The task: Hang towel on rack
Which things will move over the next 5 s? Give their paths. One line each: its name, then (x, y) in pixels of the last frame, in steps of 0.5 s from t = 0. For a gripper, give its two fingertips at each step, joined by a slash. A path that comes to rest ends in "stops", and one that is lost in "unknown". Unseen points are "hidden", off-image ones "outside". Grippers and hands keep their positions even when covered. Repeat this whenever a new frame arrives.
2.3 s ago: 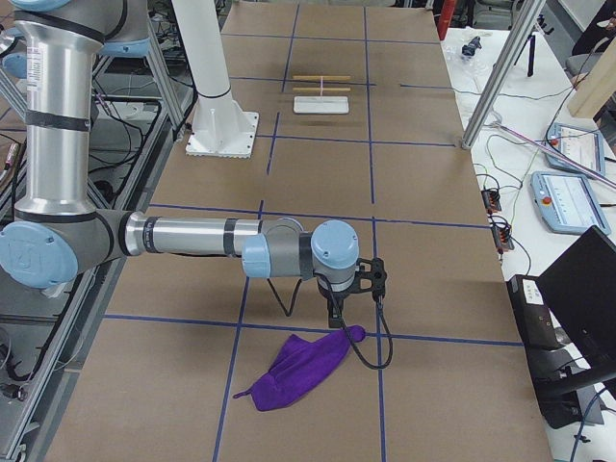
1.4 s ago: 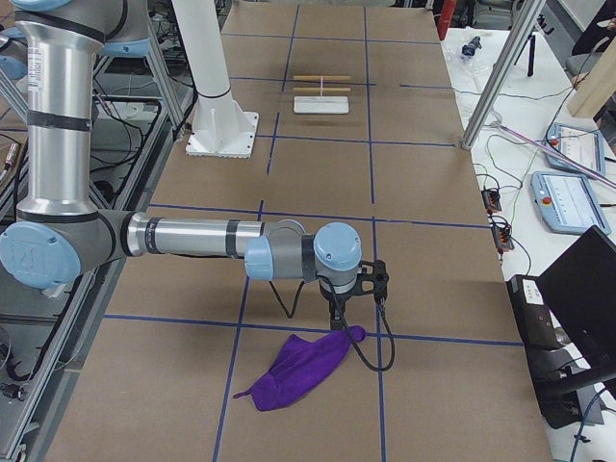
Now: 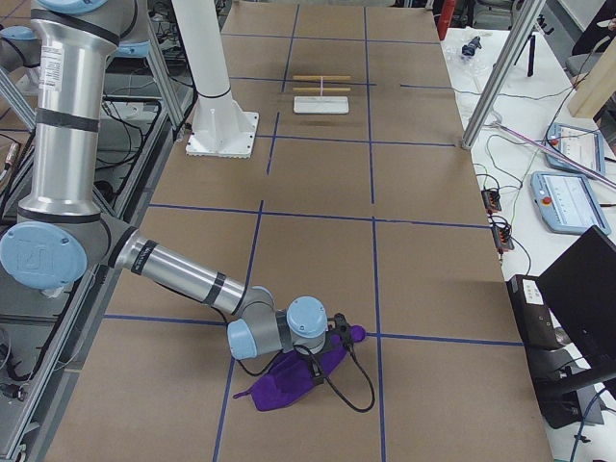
purple towel: (301, 369) (301, 369) (301, 370) (323, 331) (354, 275) (369, 223) (362, 175) (356, 127) (352, 103) (349, 97) (347, 92)
robot's left gripper: outside outside outside outside outside outside (377, 19)/(375, 24) (371, 60)/(372, 61) (361, 80)/(370, 77) (360, 87)/(372, 83) (360, 90)/(368, 87)
robot's right gripper: (306, 344)/(316, 376) (299, 354)/(308, 385) (303, 364)/(306, 373) (317, 344)/(318, 348) (361, 275)/(362, 278) (388, 195)/(390, 197) (389, 135)/(390, 137) (365, 100)/(367, 102) (353, 85)/(354, 87) (350, 80)/(352, 82) (350, 79)/(352, 81)

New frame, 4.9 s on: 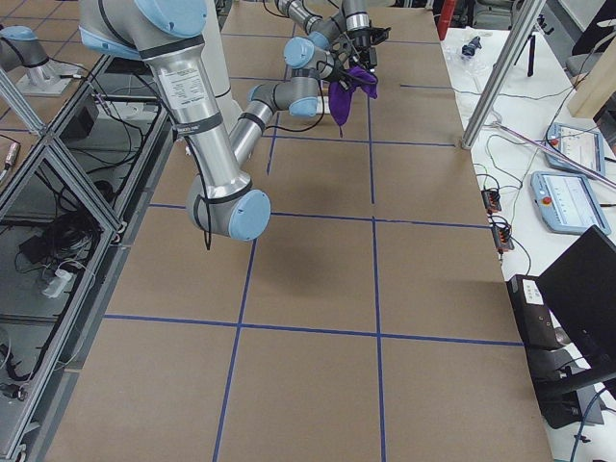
purple towel: (347, 92) (346, 92) (344, 92) (347, 92) (353, 91) (358, 91) (362, 78) (355, 71) (333, 77) (319, 82) (318, 82)
robot's left gripper: (359, 89)/(370, 85) (362, 89)/(363, 88) (362, 87)/(362, 87) (363, 86)/(363, 86) (365, 79)/(365, 79) (365, 72)/(365, 72) (374, 57)/(374, 57) (369, 47)/(370, 47) (347, 52)/(347, 52) (326, 60)/(326, 60) (330, 52)/(330, 53)
robot's right gripper: (350, 79)/(352, 81) (350, 79)/(352, 81) (348, 79)/(349, 81) (337, 72)/(347, 89) (336, 80)/(344, 102) (333, 120)/(341, 143) (335, 189)/(349, 210) (319, 239)/(332, 264) (313, 266)/(320, 298) (315, 273)/(321, 306) (316, 273)/(323, 306)

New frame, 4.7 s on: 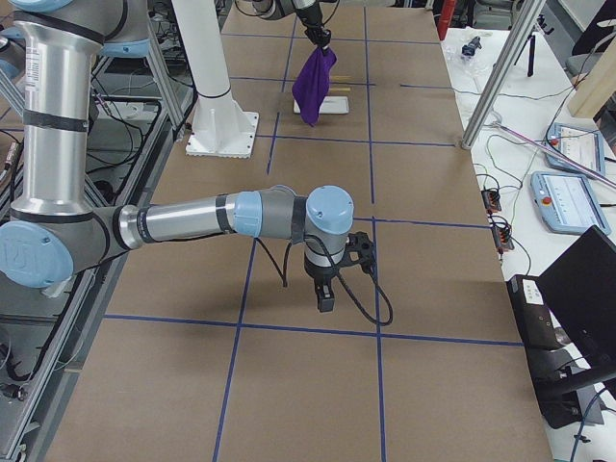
purple towel: (314, 84) (321, 81) (324, 82) (323, 85) (322, 89) (322, 94) stops
robot's left gripper: (326, 57)/(326, 57) (331, 51)/(332, 51) (330, 49)/(330, 49) (321, 54)/(321, 54) (313, 58)/(313, 58) (308, 53)/(315, 61) (308, 44)/(317, 57) (322, 34)/(326, 48) (344, 21)/(343, 33) outside/(362, 3) outside
robot's right gripper: (315, 273)/(322, 306) (316, 272)/(323, 305) (316, 271)/(323, 304) (316, 270)/(323, 303) (316, 271)/(323, 304) (316, 271)/(323, 304) (316, 271)/(323, 304) (315, 272)/(323, 305) (315, 277)/(321, 311) (315, 284)/(319, 319) (314, 286)/(317, 322)

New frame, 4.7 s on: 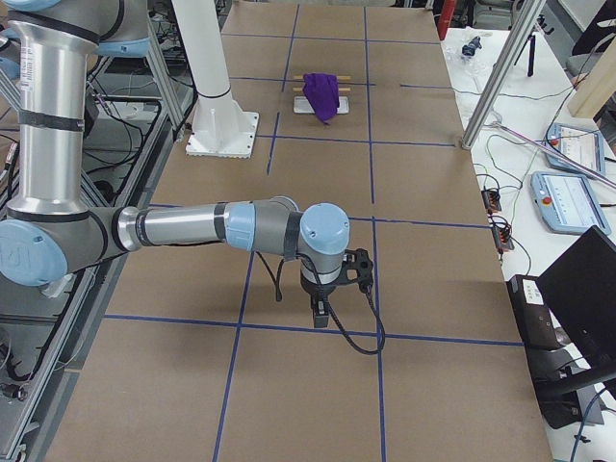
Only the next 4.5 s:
robot's right gripper: (315, 285)/(318, 320) (313, 287)/(316, 323) (309, 295)/(310, 332) (312, 306)/(312, 343) (319, 307)/(316, 344) (322, 306)/(319, 342) stops

